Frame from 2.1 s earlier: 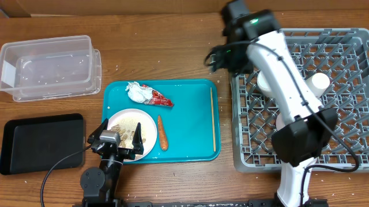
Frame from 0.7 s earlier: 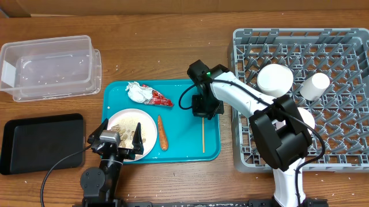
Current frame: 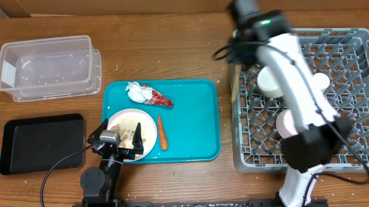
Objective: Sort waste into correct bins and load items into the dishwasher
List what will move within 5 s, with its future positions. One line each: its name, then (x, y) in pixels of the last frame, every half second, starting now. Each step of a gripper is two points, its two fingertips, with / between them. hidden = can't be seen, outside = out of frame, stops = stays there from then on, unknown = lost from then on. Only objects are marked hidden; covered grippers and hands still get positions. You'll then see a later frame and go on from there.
wooden chopstick: (236, 78) (248, 71) (246, 74) stops
robot's right gripper: (243, 58)/(243, 58) (248, 56)/(255, 57) (230, 63)/(257, 67) (184, 69)/(212, 69) (160, 86)/(186, 83) (160, 91)/(185, 88) (163, 96)/(183, 94) (162, 100)/(179, 98) (177, 84)/(203, 83) (273, 36)/(301, 51) (286, 35)/(310, 53)

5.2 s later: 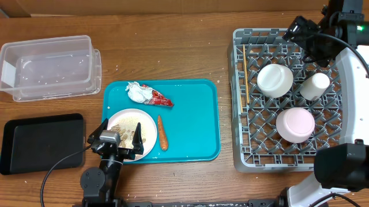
crumpled white napkin: (138, 93) (138, 93) (139, 93) (140, 93) (140, 93) (140, 93) (138, 94) (135, 90) (121, 68) (85, 56) (59, 71)
robot's left gripper: (108, 119)/(138, 123) (117, 112)/(149, 127) (112, 90)/(144, 101) (139, 62)/(161, 70) (122, 79)/(151, 76) (125, 92)/(151, 86) (125, 97)/(143, 93) (131, 91)/(135, 90) (127, 66)/(127, 66) (60, 41)/(69, 36) (67, 58)/(89, 41)

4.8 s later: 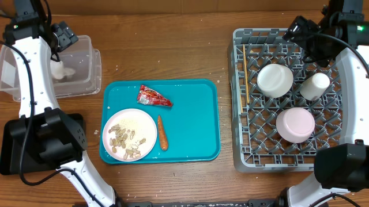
red snack wrapper: (154, 97) (154, 97) (154, 97) (154, 97) (154, 97) (154, 99) (117, 62) (84, 57) (70, 71) stops
robot's left gripper: (46, 56)/(70, 39) (123, 67)/(146, 54) (158, 93)/(180, 79) (152, 101)/(168, 89) (153, 100)/(164, 92) (158, 98)/(158, 98) (136, 54)/(136, 54) (48, 62)/(66, 39) (133, 68)/(157, 54) (149, 96)/(179, 93) (146, 103)/(177, 102)

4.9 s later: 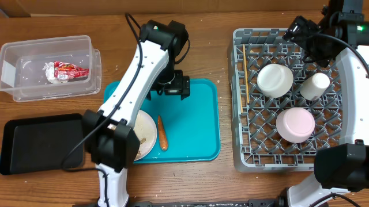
robot's left gripper: (152, 99)/(182, 98) (138, 129)/(168, 126) (164, 146)/(190, 143) (161, 139)/(185, 135) (161, 139)/(185, 135) (173, 124)/(196, 121) (175, 115)/(198, 115) (163, 117)/(188, 117) (156, 134)/(179, 134) (158, 139)/(181, 140) (157, 141)/(180, 141)

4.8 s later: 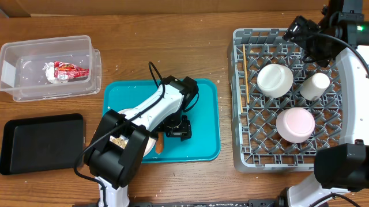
orange carrot: (160, 136) (160, 136) (175, 134) (188, 133) (190, 132) (189, 133) (186, 131) (162, 118) (99, 105) (78, 119) (58, 133)
robot's left gripper: (157, 140)/(181, 140) (158, 140)/(181, 140) (174, 137)/(197, 138) (179, 131)/(200, 132) (182, 136)/(201, 133) (182, 138)/(195, 135) (184, 139)/(190, 137) (159, 117)/(164, 115) (93, 109)/(96, 105) (58, 110)/(60, 105) (48, 135)/(49, 130)

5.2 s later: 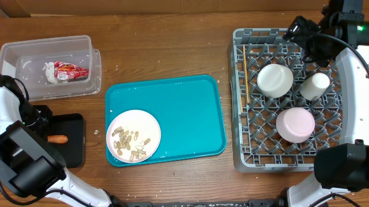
robot's left gripper: (47, 140)/(50, 127) (44, 142)/(51, 122) (86, 91)/(105, 76) (157, 105)/(184, 102) (154, 114)/(180, 111) (150, 124)/(175, 120) (154, 129)/(172, 126) (158, 129)/(171, 126) (157, 132)/(168, 130) (155, 133)/(166, 131) (157, 133)/(163, 131)

